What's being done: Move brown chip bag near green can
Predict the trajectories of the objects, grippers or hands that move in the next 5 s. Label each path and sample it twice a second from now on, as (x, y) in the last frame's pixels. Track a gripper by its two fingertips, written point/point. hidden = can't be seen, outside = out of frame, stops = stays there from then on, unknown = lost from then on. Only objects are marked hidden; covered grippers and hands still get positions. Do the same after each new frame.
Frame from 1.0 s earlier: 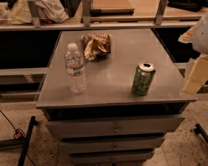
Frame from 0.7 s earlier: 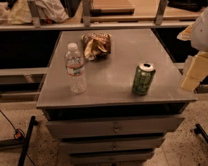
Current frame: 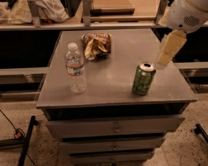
brown chip bag: (97, 45) (97, 45) (97, 45) (97, 45) (97, 45) (97, 45) (97, 45) (96, 45) (95, 44) (99, 41) (109, 38)
robot gripper: (159, 67)/(159, 23) (136, 57)/(144, 20) (119, 59)/(131, 27) (112, 59)/(125, 30) (108, 60)/(120, 32) (105, 60)/(117, 33) (102, 60)/(113, 34) (100, 58)/(109, 37) (98, 55)/(105, 39) (105, 47)/(107, 42) (117, 40)/(119, 36)

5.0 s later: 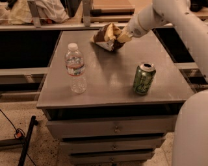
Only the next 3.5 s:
brown chip bag: (109, 38) (117, 38) (120, 40) (121, 43) (124, 48) (126, 53) (124, 60) (125, 60)
robot gripper: (117, 40)/(119, 36) (127, 38)/(129, 33) (131, 40)/(133, 33) (133, 43)/(135, 35) (136, 48)/(139, 35) (139, 54)/(143, 31) (140, 61)/(148, 19) (145, 52)/(153, 8)

